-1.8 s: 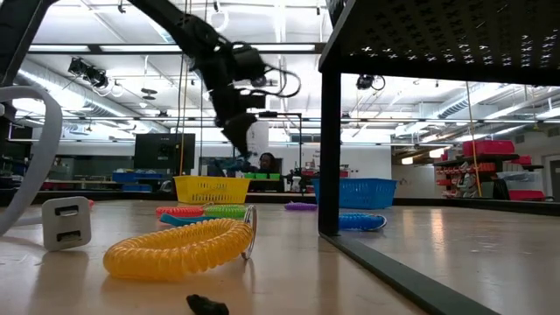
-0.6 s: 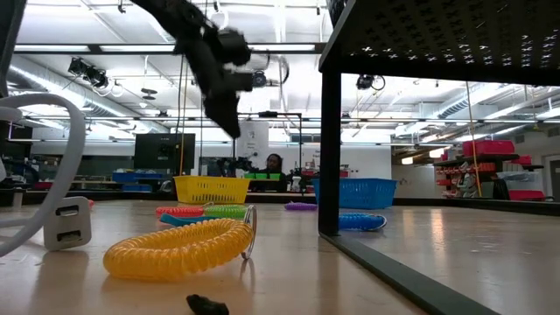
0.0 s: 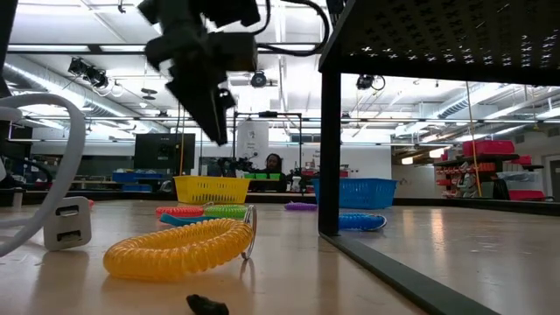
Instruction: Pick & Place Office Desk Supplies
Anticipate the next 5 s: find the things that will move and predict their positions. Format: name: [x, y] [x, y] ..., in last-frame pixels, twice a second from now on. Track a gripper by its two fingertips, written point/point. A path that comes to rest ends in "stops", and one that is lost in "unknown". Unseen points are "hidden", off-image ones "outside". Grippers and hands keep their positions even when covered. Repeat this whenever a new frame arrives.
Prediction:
teal coil keychain: [194, 221] [194, 221] [194, 221] [203, 217] [213, 220] [212, 218] [207, 215] [195, 208] [211, 165] [235, 131] [223, 144]
robot's left gripper: [223, 143]/[215, 136] [218, 158]/[203, 144] [216, 217]/[203, 213] [222, 224]/[221, 224] [235, 187]/[235, 187] [225, 183]/[219, 183] [216, 231]/[197, 236] [200, 219]/[200, 219] [215, 167]/[215, 167] [246, 125]/[246, 125] [224, 142]/[224, 142]
robot's right gripper: [466, 28]/[455, 39] [454, 33]/[445, 41] stops

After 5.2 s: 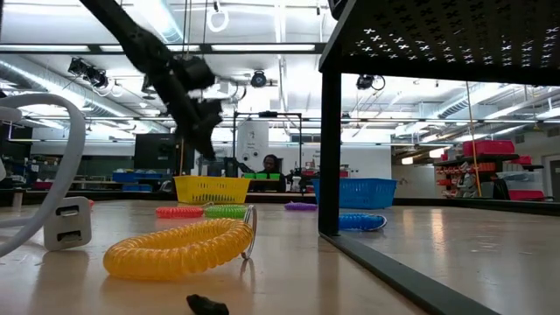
teal coil keychain: [208, 159] [208, 169] [208, 179] [208, 185] hidden hidden hidden hidden hidden hidden hidden
purple coil keychain: [301, 207] [301, 207] [301, 207] [301, 207] [301, 207] [301, 207] [301, 207] [301, 207] [301, 207] [300, 204] [291, 187]
robot's left gripper: [214, 159]/[214, 159] [209, 181]/[210, 181] [210, 179]/[216, 179] [207, 179]/[214, 180] [213, 174]/[219, 179] [230, 161]/[235, 166] [262, 146]/[263, 145] [290, 177]/[284, 183] [299, 199]/[290, 206] [297, 209]/[296, 210] [289, 184]/[289, 184]
robot's right gripper: [453, 30]/[444, 39] [452, 28]/[444, 38] [448, 35]/[441, 43] [434, 31]/[432, 39] [431, 35]/[434, 42] [432, 39]/[435, 45] [433, 41]/[436, 46] [434, 46]/[437, 49] stops

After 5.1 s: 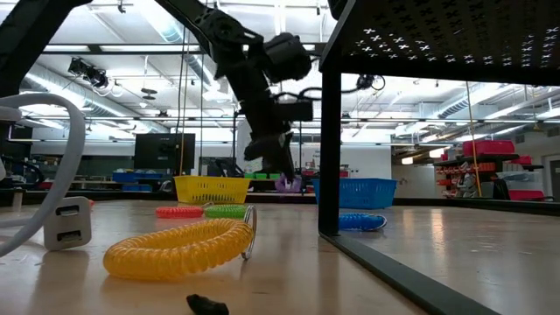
purple coil keychain: [289, 184] [310, 151] [327, 145] [337, 144] hidden hidden hidden hidden hidden hidden hidden
green coil keychain: [227, 212] [227, 212] [227, 212] [227, 212] [227, 212] [227, 212] [227, 212] [227, 212] [240, 208] [260, 172] [311, 88]
robot's left gripper: [291, 174]/[291, 174] [321, 135]/[321, 135] [328, 128]/[328, 128] [335, 144]/[335, 146] [339, 137]/[339, 141] [320, 128]/[321, 133] [256, 165]/[250, 159] [241, 198]/[232, 193] [244, 217]/[239, 216] [256, 170]/[256, 170] [316, 79]/[316, 79]
robot's right gripper: [434, 45]/[437, 49] [434, 45]/[437, 49] [434, 45]/[436, 49] [434, 44]/[436, 48] [434, 43]/[436, 48] [434, 45]/[436, 50] [435, 44]/[435, 50] [436, 44]/[435, 50] [437, 47]/[435, 52] [432, 43]/[432, 49] [404, 39]/[404, 47]

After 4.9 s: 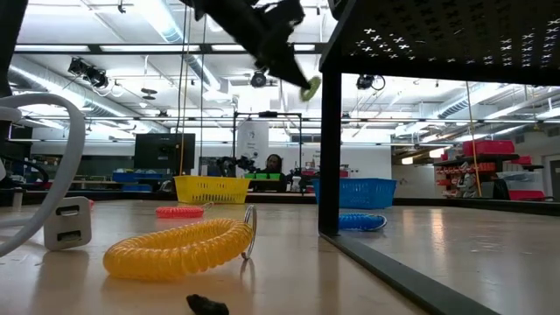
green coil keychain: [311, 88] hidden hidden hidden hidden [351, 93] [348, 118] [344, 136] hidden hidden hidden
robot's left gripper: [307, 88]/[308, 88] [325, 67]/[325, 67] [331, 78]/[332, 78] [333, 74]/[333, 74] [340, 76]/[341, 76] [325, 77]/[329, 76] [296, 76]/[301, 74] [282, 92]/[287, 92] [260, 114]/[263, 113] [231, 149]/[231, 142] [217, 167]/[219, 159]
robot's right gripper: [412, 46]/[412, 54] [372, 48]/[373, 57] [345, 73]/[347, 81] [339, 70]/[341, 79] [340, 72]/[342, 78] [345, 90]/[345, 91] [342, 116]/[342, 116] [336, 135]/[338, 136] [340, 138]/[343, 141] [327, 86]/[327, 91] [350, 15]/[349, 22]

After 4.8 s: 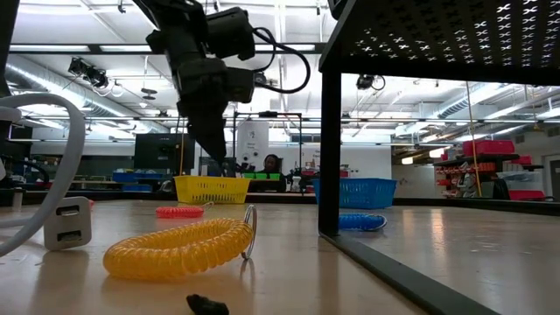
red coil keychain: [180, 212] [180, 212] [174, 212] [185, 190] [236, 129] [317, 76] hidden hidden hidden hidden hidden
robot's left gripper: [221, 161]/[222, 153] [206, 186]/[210, 180] [202, 213]/[206, 213] [222, 192]/[222, 192] [264, 125]/[264, 125] [334, 59]/[334, 59] [340, 30]/[340, 30] [346, 23]/[346, 23] [351, 21]/[351, 21] [350, 15]/[350, 15] [333, 38]/[329, 28]
robot's right gripper: [341, 14]/[338, 23] [354, 33]/[354, 38] [354, 31]/[353, 36] [354, 31]/[353, 36] [354, 44]/[354, 47] [356, 71]/[355, 77] [358, 55]/[355, 67] [350, 49]/[345, 62] [346, 40]/[340, 54] [341, 49]/[341, 50] [340, 57]/[340, 57]

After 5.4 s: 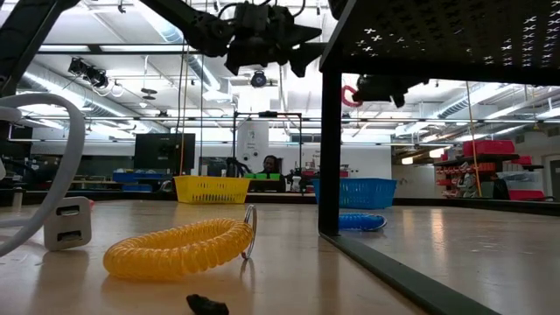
red coil keychain: [352, 96] [353, 130] [354, 151] hidden hidden hidden hidden hidden hidden hidden hidden
orange coil keychain: [179, 249] [179, 249] [179, 249] [179, 249] [179, 249] [179, 249] [179, 249] [179, 249] [190, 244] [220, 210] [256, 159]
robot's left gripper: [327, 46]/[319, 32] [319, 57]/[313, 45] [301, 68]/[297, 60] [291, 74]/[287, 63] [277, 86]/[263, 67] [250, 110]/[225, 80] [253, 149]/[226, 116] [240, 205]/[193, 165] [240, 252]/[211, 238] [230, 240]/[228, 239] [271, 152]/[271, 152]
robot's right gripper: [351, 97]/[352, 97] [349, 133]/[349, 133] [355, 150]/[356, 150] [348, 141]/[351, 143] [335, 14]/[331, 22] outside outside outside outside outside [372, 6]/[369, 12]

